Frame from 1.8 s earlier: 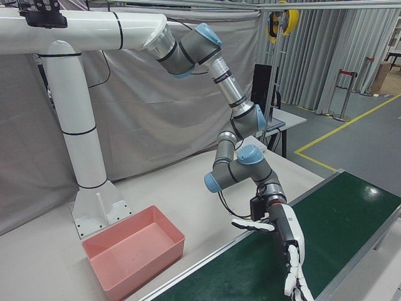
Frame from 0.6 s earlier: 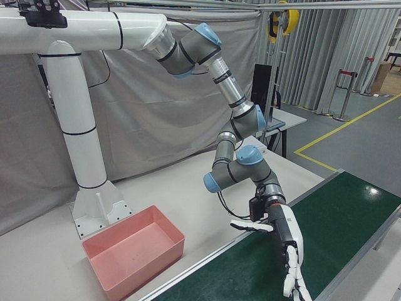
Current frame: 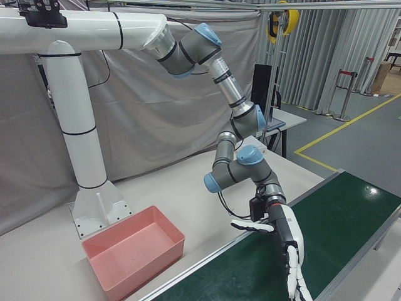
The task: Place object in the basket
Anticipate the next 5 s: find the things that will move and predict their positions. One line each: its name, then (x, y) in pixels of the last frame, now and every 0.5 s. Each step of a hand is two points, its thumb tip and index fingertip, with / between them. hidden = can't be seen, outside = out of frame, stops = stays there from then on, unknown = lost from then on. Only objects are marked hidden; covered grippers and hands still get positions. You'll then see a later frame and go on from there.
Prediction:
five-fingered robot hand: (231, 223)/(291, 298) (232, 222)/(290, 297) (232, 222)/(289, 296) (231, 221)/(289, 295) (231, 221)/(288, 295) (232, 222)/(289, 295) (232, 222)/(289, 295) (231, 221)/(288, 295) (230, 221)/(287, 294) (230, 221)/(286, 293) (222, 225)/(277, 295)

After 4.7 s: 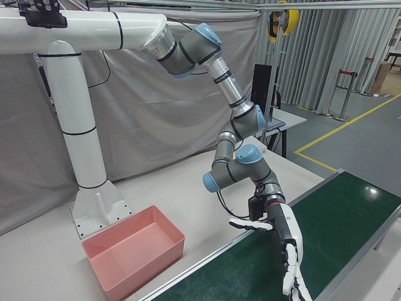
drink bottle with yellow cap: hidden hidden (174, 300) (176, 300) (180, 300) (183, 299) (187, 299) (190, 297) (193, 295) (192, 284) (178, 240)
five-fingered robot hand: (229, 221)/(286, 293) (218, 226)/(274, 296) (207, 231)/(261, 300) (198, 239)/(250, 300) (189, 249)/(240, 300) (180, 259)/(229, 300) (171, 265)/(216, 300) (163, 269)/(203, 300) (168, 281)/(191, 300) (173, 283)/(180, 292) (161, 238)/(167, 250)

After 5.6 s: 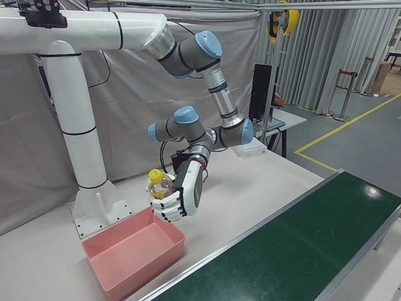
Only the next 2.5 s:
drink bottle with yellow cap: (163, 191) (137, 191) (133, 193) (133, 230) (127, 253) (120, 258)
five-fingered robot hand: (148, 187)/(152, 203) (130, 178)/(124, 203) (125, 178)/(118, 205) (122, 170)/(116, 219) (120, 166)/(114, 225) (119, 167)/(113, 223)

